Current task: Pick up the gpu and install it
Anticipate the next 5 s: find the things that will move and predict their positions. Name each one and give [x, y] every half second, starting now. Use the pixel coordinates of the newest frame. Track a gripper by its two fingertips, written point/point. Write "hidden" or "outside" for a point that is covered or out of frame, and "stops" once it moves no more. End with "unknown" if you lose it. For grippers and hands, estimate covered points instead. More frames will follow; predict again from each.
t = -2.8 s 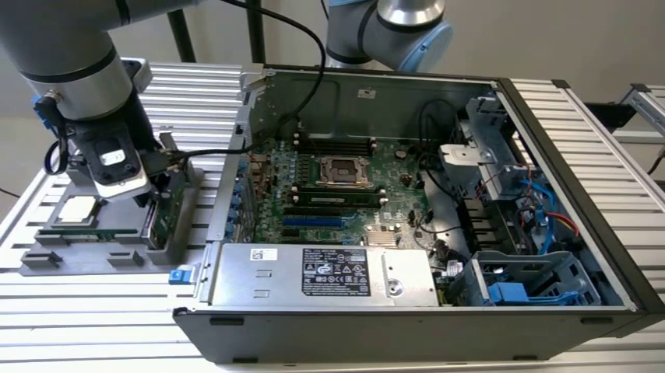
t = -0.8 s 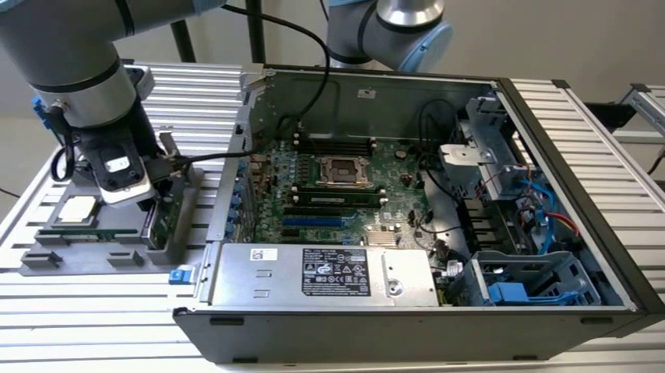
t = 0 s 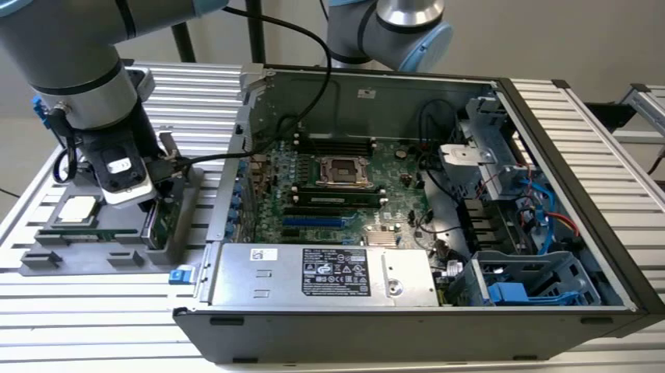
gripper: [187, 206]/[124, 204] [187, 207]/[125, 204] [187, 207]/[125, 204] [187, 207]/[125, 205] [187, 208]/[125, 205] [188, 208]/[126, 206] [188, 209]/[126, 206] [188, 209]/[126, 206] [160, 213]/[160, 213] stops

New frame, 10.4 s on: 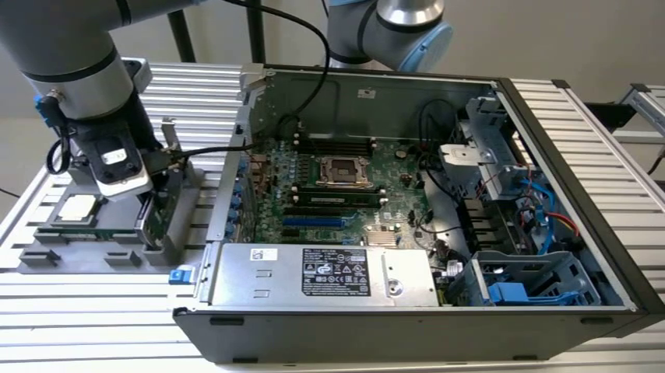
green graphics card: [161, 194] [160, 192] [159, 190] [159, 190] [159, 190] [159, 190] [159, 190] [158, 188] [157, 186] stops
gripper: [156, 205]/[156, 205] [155, 203]/[155, 203] [154, 201]/[154, 201] [153, 199]/[153, 199] [153, 199]/[153, 199] [153, 199]/[153, 199] [153, 199]/[153, 199] [153, 198]/[153, 198] [152, 196]/[152, 196] [150, 194]/[150, 194] [149, 191]/[149, 191]

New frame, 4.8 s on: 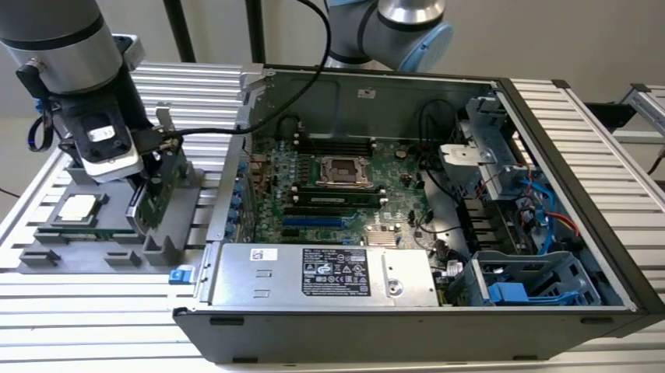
green graphics card: [155, 182] [153, 180] [152, 178] [151, 176] [150, 175] [150, 173] [149, 172] [149, 172] [148, 171] stops
gripper: [150, 192]/[150, 192] [149, 190]/[149, 190] [148, 188]/[148, 188] [147, 186]/[147, 186] [146, 184]/[146, 184] [145, 182]/[145, 182] [145, 182]/[145, 182] [144, 182]/[144, 182] [144, 180]/[144, 180] [143, 178]/[143, 178] [141, 175]/[141, 175]

